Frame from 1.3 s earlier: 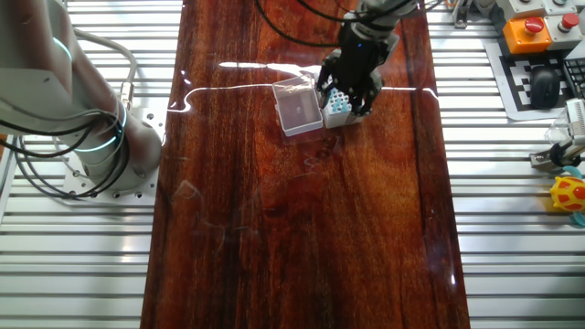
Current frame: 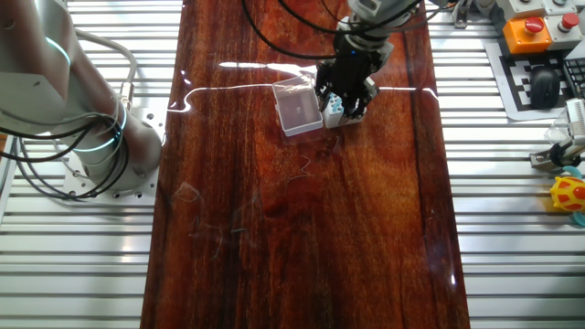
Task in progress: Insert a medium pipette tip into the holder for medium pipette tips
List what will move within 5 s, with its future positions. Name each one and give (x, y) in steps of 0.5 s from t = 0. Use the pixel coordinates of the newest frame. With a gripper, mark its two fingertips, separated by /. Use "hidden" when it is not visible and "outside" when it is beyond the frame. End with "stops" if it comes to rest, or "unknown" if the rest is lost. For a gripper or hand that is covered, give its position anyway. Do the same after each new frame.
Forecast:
gripper: (322, 109)/(345, 124) (323, 109)/(345, 124) (323, 108)/(345, 124) (342, 84)/(344, 86) (343, 80)/(343, 80) (342, 87)/(342, 87) (340, 96)/(340, 96) (341, 96)/(341, 96) (340, 104)/(340, 104) (348, 124)/(348, 124) (348, 124)/(348, 124)

